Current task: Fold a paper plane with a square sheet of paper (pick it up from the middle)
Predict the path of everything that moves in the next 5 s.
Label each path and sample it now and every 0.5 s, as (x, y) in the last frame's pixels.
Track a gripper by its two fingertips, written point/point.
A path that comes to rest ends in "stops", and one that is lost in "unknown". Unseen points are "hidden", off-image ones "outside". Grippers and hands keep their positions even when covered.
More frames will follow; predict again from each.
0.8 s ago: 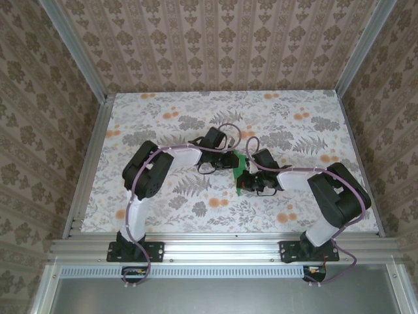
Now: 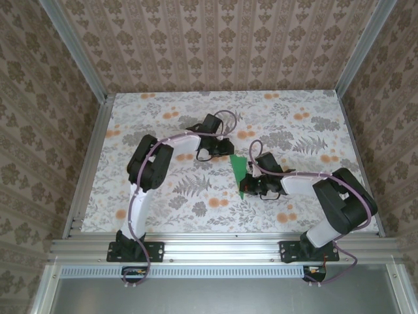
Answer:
green paper plane: (239, 172) (242, 177) (242, 177) (242, 177) (242, 177) (237, 175) (232, 174) stops
robot's left gripper: (229, 154)/(232, 153) (211, 142)/(216, 141) (207, 162)/(216, 161) (230, 176)/(243, 178) (235, 177)/(245, 179) (228, 175)/(229, 175) (221, 174)/(221, 174) stops
robot's right gripper: (240, 190)/(240, 190) (241, 191)/(243, 192) (248, 165)/(257, 168) (259, 171)/(269, 177) (270, 174)/(282, 183) (268, 176)/(281, 185) (242, 179)/(253, 182) (224, 182)/(240, 182) stops

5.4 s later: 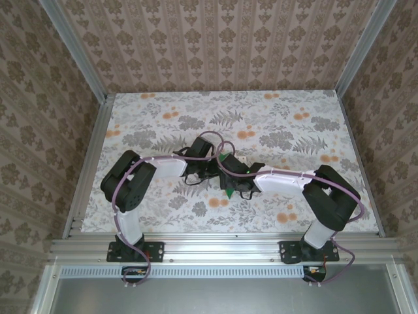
green paper plane: (229, 173) (229, 173) (229, 173) (229, 164) (228, 155) (227, 148) stops
robot's left gripper: (220, 173)/(221, 173) (220, 173)/(221, 173) (220, 174)/(222, 173) (199, 160)/(205, 156) (172, 164)/(180, 157) (167, 167)/(176, 160) (132, 157)/(148, 147) (103, 174)/(124, 161) (112, 165)/(135, 159) (123, 154)/(145, 153) (129, 148)/(151, 148)
robot's right gripper: (226, 182)/(242, 182) (227, 181)/(237, 182) (228, 182)/(232, 183) (231, 175)/(231, 175) (227, 157)/(229, 157) (224, 157)/(232, 156) (257, 125)/(282, 129) (294, 150)/(319, 157) (286, 147)/(311, 149) (280, 143)/(304, 144) (280, 143)/(303, 144)

